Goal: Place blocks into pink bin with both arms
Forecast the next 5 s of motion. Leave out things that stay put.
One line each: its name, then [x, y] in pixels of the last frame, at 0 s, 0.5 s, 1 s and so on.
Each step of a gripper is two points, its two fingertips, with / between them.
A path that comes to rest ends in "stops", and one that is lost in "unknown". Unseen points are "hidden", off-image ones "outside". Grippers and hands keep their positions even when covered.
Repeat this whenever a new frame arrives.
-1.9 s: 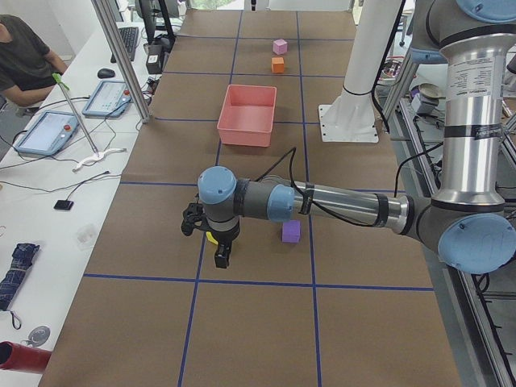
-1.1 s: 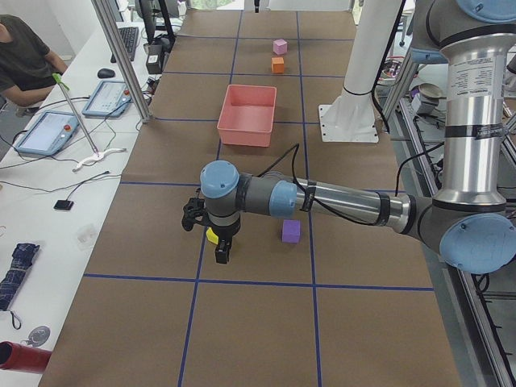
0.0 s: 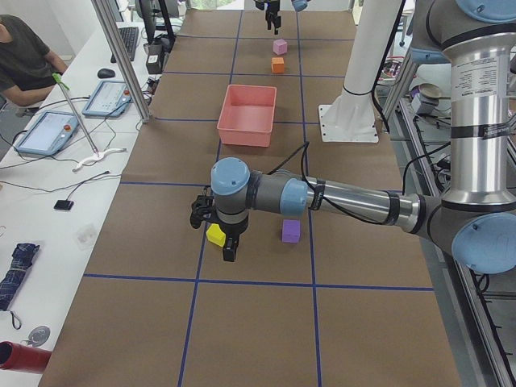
pink block: [280, 47] [280, 47] [279, 47] [274, 46] [269, 45] [264, 50] [259, 64] [255, 78] [255, 85] [255, 92] [254, 99]
robot's left gripper: [232, 258]/[238, 231] [232, 257]/[238, 230] [232, 255]/[238, 229] [231, 253]/[238, 227] [230, 249]/[235, 223] [236, 236]/[236, 211] [257, 233]/[254, 210] [270, 229]/[266, 206] [281, 235]/[277, 213] [288, 235]/[284, 214] [287, 237]/[285, 216]
robot's right gripper: [277, 32]/[270, 27] [280, 39]/[272, 34] [283, 43]/[276, 38] [285, 45]/[278, 40] [279, 44]/[275, 41] [261, 44]/[259, 42] [254, 56]/[254, 54] [255, 75]/[257, 72] [257, 90]/[259, 86] [257, 95]/[259, 91] [254, 96]/[257, 91]

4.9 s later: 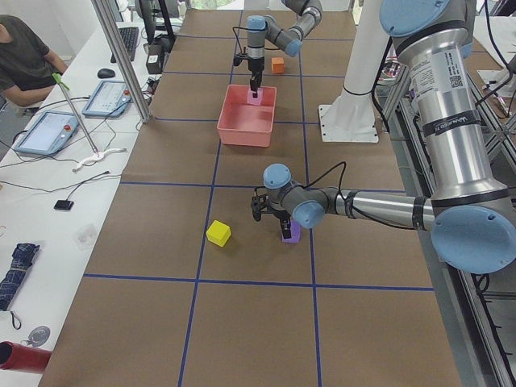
pink block: [255, 97] [251, 106] [249, 110] [249, 110] [249, 110] [249, 110] hidden hidden hidden [249, 110] [249, 110]
orange block: [277, 65] [277, 65] [277, 65] [277, 65] [277, 65] [277, 65] [277, 64] [276, 63] [263, 55] [255, 64] [264, 81]
purple block: [291, 231] [291, 231] [286, 217] [273, 184] [256, 143] [241, 107] [238, 116] [235, 125] [232, 128] hidden hidden
robot's left gripper: [287, 236]/[285, 215] [288, 238]/[286, 220] [285, 229]/[285, 217] [263, 183]/[261, 172] [243, 132]/[240, 121] [240, 110]/[237, 101] [246, 112]/[243, 103] [247, 118]/[242, 104] [244, 154]/[245, 136] [220, 199]/[229, 181] [206, 222]/[219, 204]
robot's right gripper: [255, 96]/[258, 91] [253, 94]/[257, 86] [249, 62]/[255, 57] [260, 49]/[263, 43] [269, 52]/[270, 45] [276, 61]/[275, 53] [277, 65]/[277, 57] [277, 64]/[276, 59] [260, 51]/[261, 48] [253, 62]/[256, 58] [261, 80]/[264, 75]

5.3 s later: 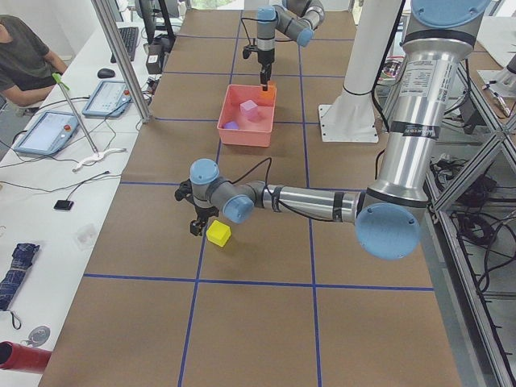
orange block: [268, 91] [266, 100] [264, 108] [264, 110] [264, 110] [264, 110] hidden hidden hidden hidden [264, 110]
yellow block: [218, 233] [219, 233] [220, 232] [220, 223] [219, 212] [223, 195] [235, 168] [247, 141] [255, 125] stops
robot's left gripper: [201, 232]/[216, 215] [200, 240]/[214, 222] [208, 234]/[220, 215] [209, 238]/[221, 218] [210, 232]/[217, 220] [208, 185]/[211, 172] [227, 123]/[226, 113] [255, 115]/[253, 104] [251, 129]/[250, 110] [239, 168]/[242, 147] [240, 218]/[246, 195]
robot's right gripper: [265, 88]/[267, 83] [268, 94]/[270, 89] [262, 89]/[266, 81] [248, 62]/[254, 57] [245, 43]/[251, 37] [250, 27]/[253, 20] [252, 18]/[253, 11] [253, 18]/[253, 11] [255, 17]/[255, 10] [256, 12]/[256, 5] [256, 7]/[255, 1]

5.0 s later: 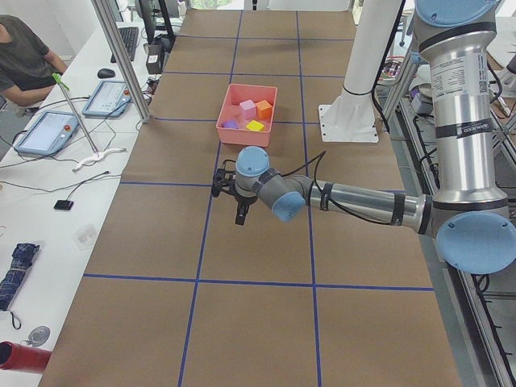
robot's left gripper: [240, 220]/[246, 197] [235, 260]/[242, 235] [237, 268]/[240, 242] [241, 275]/[242, 248] [238, 275]/[239, 248] [237, 271]/[237, 243] [233, 272]/[234, 244] stops

